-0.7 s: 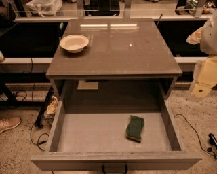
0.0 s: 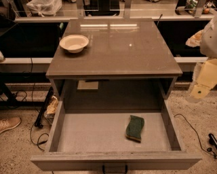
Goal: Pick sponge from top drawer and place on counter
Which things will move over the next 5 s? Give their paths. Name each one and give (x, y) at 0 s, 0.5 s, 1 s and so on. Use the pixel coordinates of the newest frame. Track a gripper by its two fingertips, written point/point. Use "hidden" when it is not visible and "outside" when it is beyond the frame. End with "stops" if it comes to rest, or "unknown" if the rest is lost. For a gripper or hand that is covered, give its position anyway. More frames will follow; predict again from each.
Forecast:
green and yellow sponge: (135, 128) (135, 128) (135, 128) (135, 128) (135, 128) (135, 128) (135, 128) (135, 128) (135, 127) (136, 122) (136, 118)
robot gripper: (192, 101)/(186, 43) (171, 116)/(167, 66) (155, 126)/(154, 81) (144, 129)/(146, 88) (139, 127)/(146, 87) (138, 133)/(144, 94) (135, 139)/(141, 101) (136, 140)/(141, 107) (136, 140)/(141, 112) (138, 135)/(141, 111) (138, 131)/(140, 107)

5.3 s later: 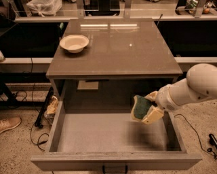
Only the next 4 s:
green and yellow sponge: (141, 108) (148, 97) (146, 88) (141, 71) (131, 46) (130, 36) (128, 31) (129, 33) (130, 38)
robot gripper: (144, 123)/(145, 98) (152, 112)/(152, 84) (151, 103)/(150, 74) (145, 87)/(144, 56) (134, 64)/(135, 32) (131, 52)/(135, 24) (129, 46)/(134, 21) (130, 46)/(136, 22) (131, 49)/(139, 24)

